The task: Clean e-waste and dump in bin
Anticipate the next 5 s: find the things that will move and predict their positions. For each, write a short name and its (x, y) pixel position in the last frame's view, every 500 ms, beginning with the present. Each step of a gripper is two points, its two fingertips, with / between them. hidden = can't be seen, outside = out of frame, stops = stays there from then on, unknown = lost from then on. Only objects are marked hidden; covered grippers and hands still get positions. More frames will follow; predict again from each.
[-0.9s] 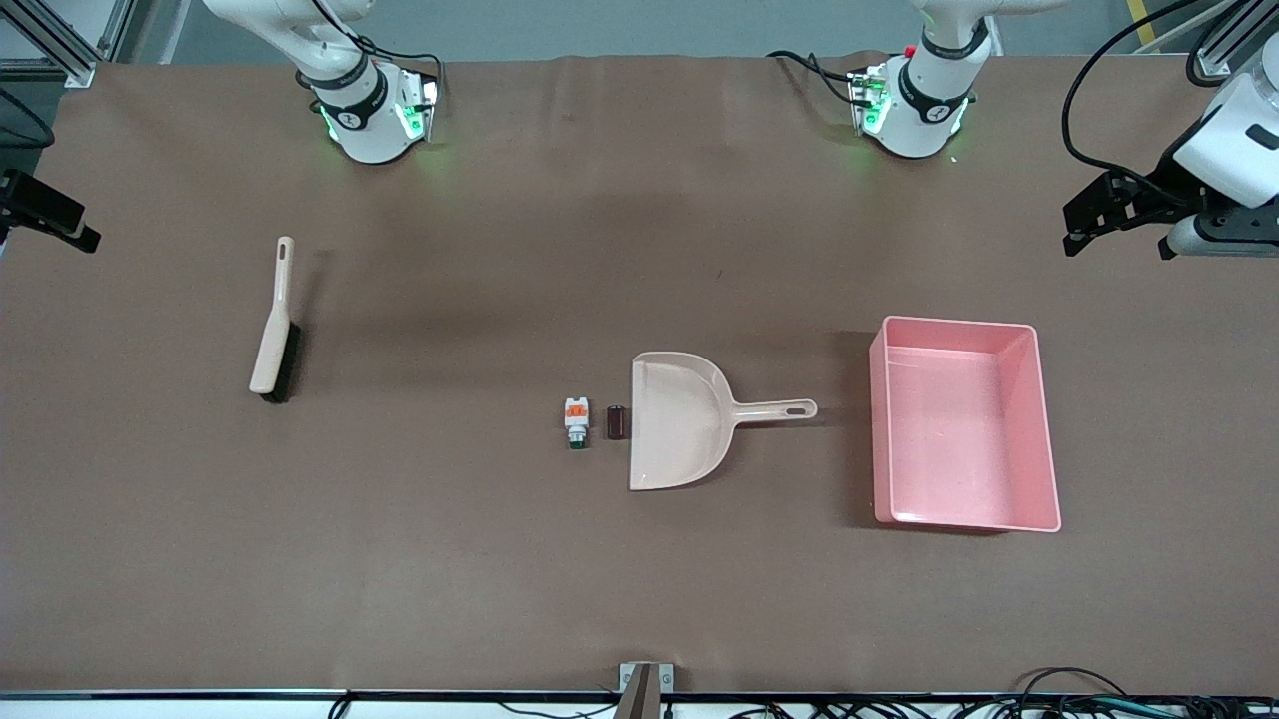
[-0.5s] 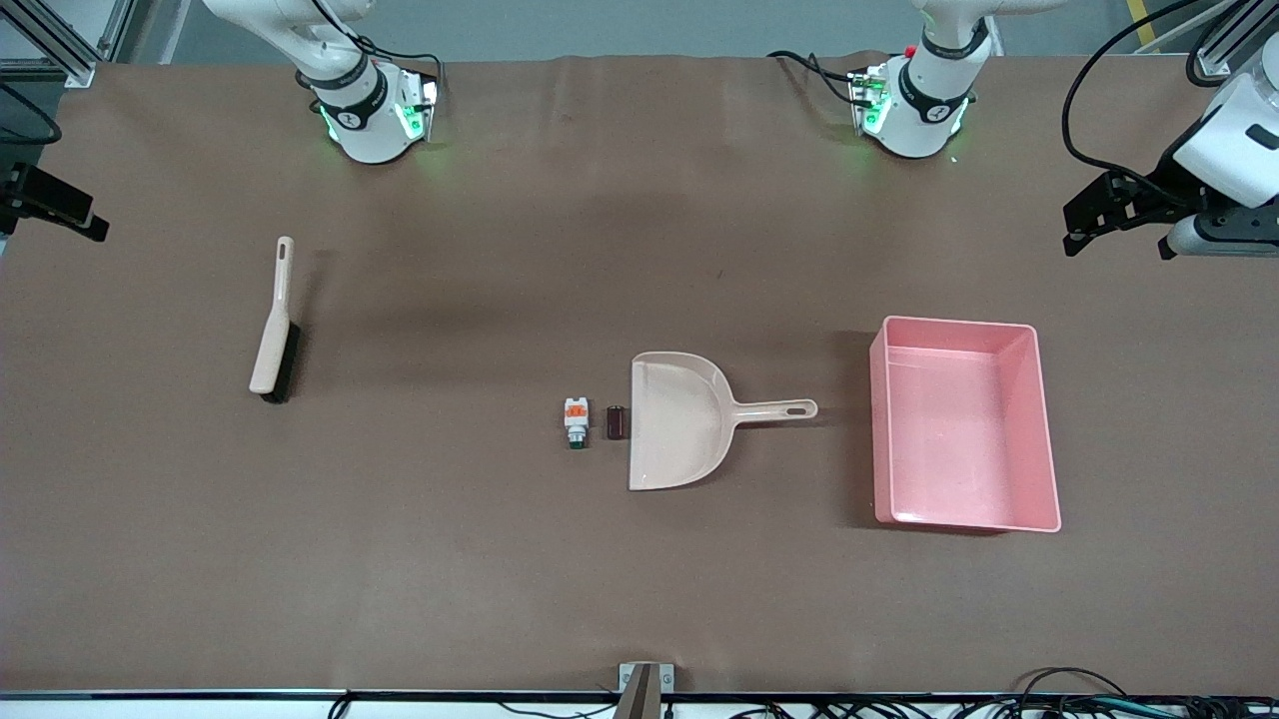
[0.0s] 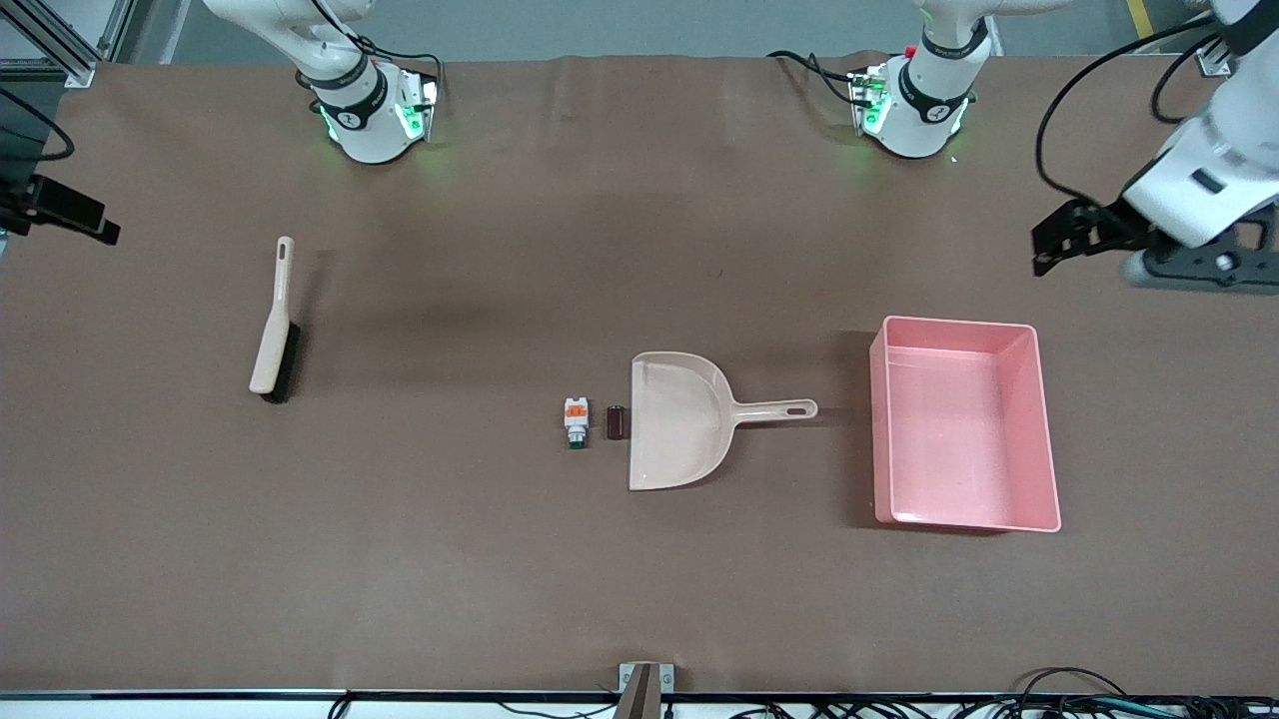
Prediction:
beige hand brush with black bristles: (276, 332) (276, 332) (276, 332) (276, 332) (276, 332) (276, 332) (279, 331) (301, 331) (336, 335) stops
robot's left gripper: (1040, 270)/(1124, 275) (889, 324)/(962, 345) (772, 354)/(831, 385) (740, 369)/(782, 411) (742, 376)/(765, 424) (753, 380)/(764, 429) (749, 390)/(756, 433) (748, 393)/(752, 434) (748, 395)/(752, 431) (749, 394)/(758, 441) (775, 358)/(812, 411)
robot's right gripper: (34, 228)/(114, 236) (156, 295)/(221, 301) (210, 299)/(266, 303) (232, 297)/(284, 299) (242, 299)/(292, 299) (237, 307)/(285, 305) (255, 317)/(293, 315) (273, 322)/(307, 322) (288, 324)/(291, 324) stops

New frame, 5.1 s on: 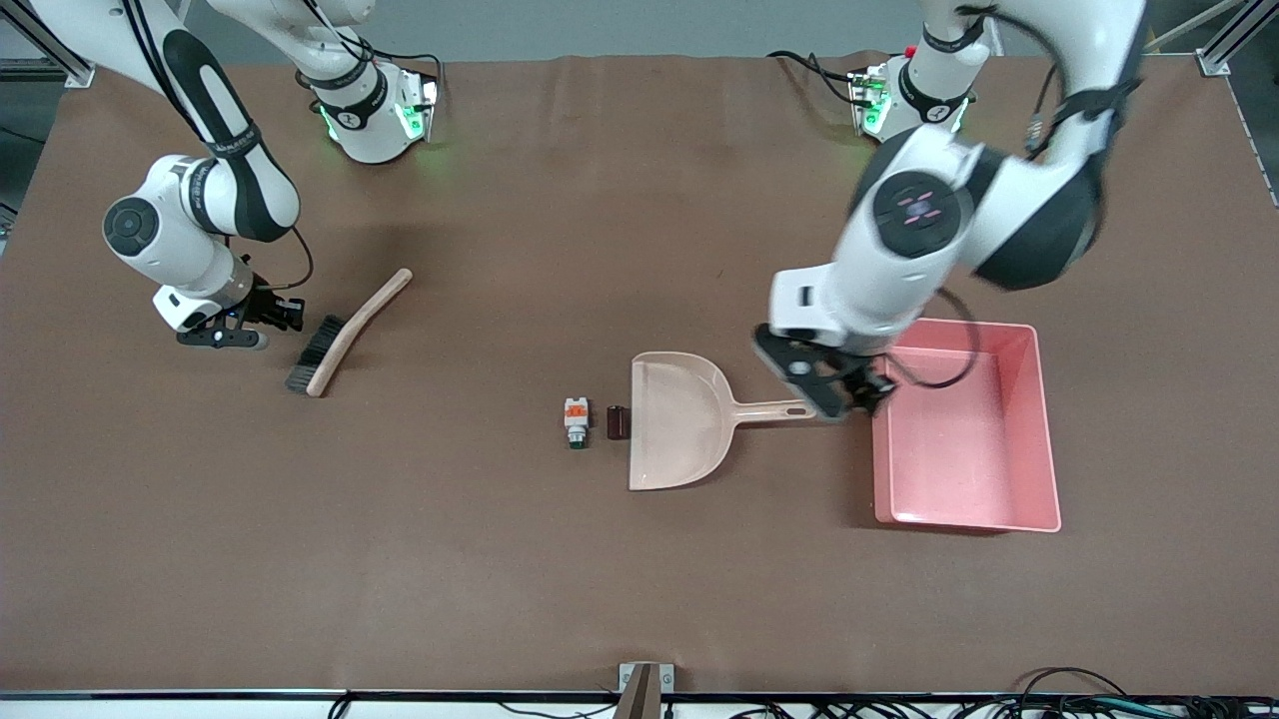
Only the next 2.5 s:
robot's left gripper: (803, 357)/(852, 406) (940, 373)/(1022, 392) (1056, 360)/(1147, 365) (1120, 301)/(1211, 298) (1133, 268)/(1225, 262) unknown

